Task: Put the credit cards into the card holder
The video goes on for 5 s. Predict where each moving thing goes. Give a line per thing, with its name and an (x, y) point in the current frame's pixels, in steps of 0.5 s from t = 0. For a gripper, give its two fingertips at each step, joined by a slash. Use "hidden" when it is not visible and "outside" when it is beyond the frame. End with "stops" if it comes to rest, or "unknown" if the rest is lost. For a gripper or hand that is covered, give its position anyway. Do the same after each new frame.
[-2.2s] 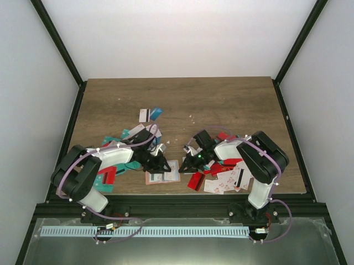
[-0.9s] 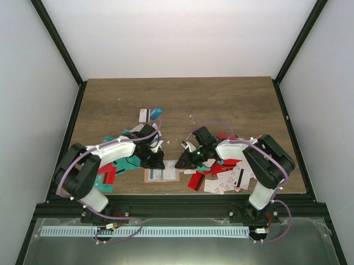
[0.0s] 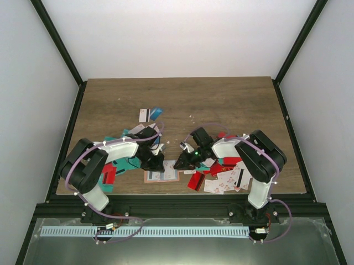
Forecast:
white floral card: (205, 160) (205, 160) (205, 160) (205, 160) (205, 160) (205, 160) (204, 160) (205, 160) (206, 158) (207, 155) (198, 151)
robot's left gripper: (163, 171)/(164, 171) (163, 171)/(164, 171) (162, 163)/(162, 163) (152, 158)/(152, 158) (146, 159)/(148, 159) (168, 156)/(171, 156) (192, 151)/(195, 151) (196, 154)/(199, 154) (199, 157)/(201, 157) (198, 158)/(200, 159) (190, 134)/(196, 136)
robot's right gripper: (174, 168)/(177, 169) (169, 167)/(171, 168) (168, 167)/(171, 168) (151, 168)/(155, 168) (147, 164)/(154, 164) (188, 156)/(199, 159) (208, 159)/(217, 166) (209, 159)/(215, 165) (208, 160)/(211, 164) (210, 160)/(210, 160) (205, 152)/(205, 152)

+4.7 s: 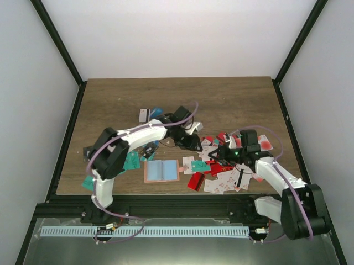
white floral card: (208, 153) (190, 149) (176, 157) (169, 162) (169, 161) (171, 142) (175, 124) (176, 119) (177, 122) (175, 137) (172, 153)
robot's left gripper: (196, 149)/(201, 150) (181, 132)/(187, 137) (168, 141)/(172, 150) (168, 151)/(170, 159) (169, 159)/(169, 159) (169, 145)/(169, 145) (172, 122)/(172, 122) (174, 119)/(174, 119) (172, 118)/(175, 119) (147, 127)/(162, 124) (138, 153)/(156, 150)
robot's right gripper: (209, 155)/(209, 155) (192, 150)/(192, 150) (180, 160)/(180, 160) (173, 164)/(173, 164) (173, 162)/(173, 162) (181, 147)/(192, 132) (184, 129)/(187, 126) (180, 125)/(180, 124) (179, 123)/(179, 123) (178, 136)/(178, 136) (174, 156)/(174, 156)

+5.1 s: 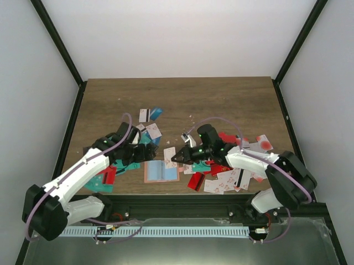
white floral card: (170, 157) (167, 169) (164, 169) (163, 170) (162, 170) (161, 169) (160, 169) (159, 171) stops
robot's left gripper: (137, 159)/(155, 155) (136, 168)/(150, 166) (138, 169)/(150, 167) (141, 169)/(149, 168) (144, 170)/(149, 169) (147, 171)/(150, 170) (148, 172)/(151, 171) stops
robot's right gripper: (172, 160)/(172, 160) (168, 171)/(169, 171) (166, 170)/(166, 170) (166, 171)/(166, 171) (164, 171)/(164, 171) (161, 168)/(161, 168) (161, 172)/(161, 172) (161, 172)/(161, 172) (159, 173)/(159, 173) stops

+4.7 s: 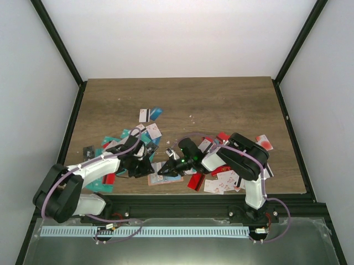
robot's left gripper: (149, 174)/(154, 172) (150, 173)/(154, 172) (149, 173)/(154, 172) (153, 155)/(161, 154) (183, 142)/(190, 141) (202, 145)/(207, 146) (203, 151)/(208, 152) (203, 152)/(207, 153) (207, 158)/(211, 159) (208, 159)/(212, 160) (202, 146)/(207, 147)
robot's right gripper: (158, 174)/(158, 174) (158, 173)/(160, 174) (157, 166)/(166, 167) (187, 145)/(199, 148) (212, 153)/(220, 161) (212, 156)/(219, 164) (212, 156)/(218, 164) (212, 157)/(216, 163) stops

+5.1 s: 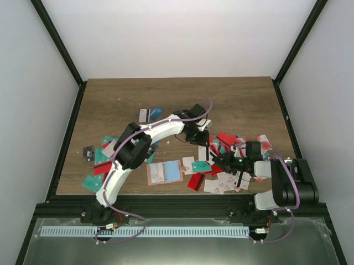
white card with black stripe: (212, 157) (213, 157) (213, 157) (215, 156) (218, 151) (220, 144) (219, 142) (218, 144) (213, 149) (211, 153) (210, 153)
robot's left gripper: (203, 144)/(208, 145) (205, 149)/(209, 150) (205, 152)/(209, 153) (201, 150)/(206, 151) (198, 145)/(206, 145) (202, 146)/(211, 143) (210, 141)/(214, 138) (212, 139)/(213, 139) (210, 143)/(210, 143) (207, 147)/(208, 147) (208, 147)/(208, 147)
robot's right gripper: (213, 159)/(215, 163) (212, 159)/(214, 163) (213, 160)/(213, 160) (218, 157)/(218, 157) (221, 154)/(221, 154) (221, 150)/(221, 150) (221, 148)/(221, 149) (220, 149)/(222, 152) (217, 149)/(225, 158) (214, 151)/(217, 155) (213, 153)/(215, 156)

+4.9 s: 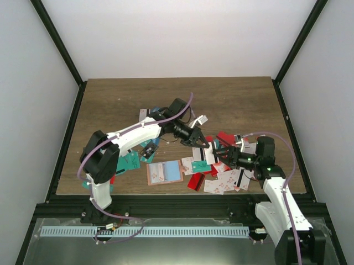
white card with black stripe: (211, 153) (209, 154) (203, 148) (195, 136) (190, 128) (186, 128) (175, 136) (164, 155) (159, 170) (160, 171) (162, 172)
robot's left gripper: (208, 146)/(208, 146) (206, 147)/(207, 146) (192, 141)/(199, 141) (172, 131)/(180, 129) (175, 127)/(179, 125) (181, 128)/(182, 127) (179, 130)/(179, 130) (161, 156)/(162, 156) (157, 170)/(157, 170) (159, 170)/(159, 170) (161, 171)/(161, 171)
robot's right gripper: (213, 152)/(216, 156) (211, 156)/(211, 156) (208, 151)/(208, 151) (197, 138)/(197, 138) (192, 130)/(192, 130) (189, 130)/(188, 130) (186, 129)/(187, 132) (186, 153)/(190, 155) (181, 166)/(186, 167) (181, 170)/(185, 171) (181, 172)/(186, 173)

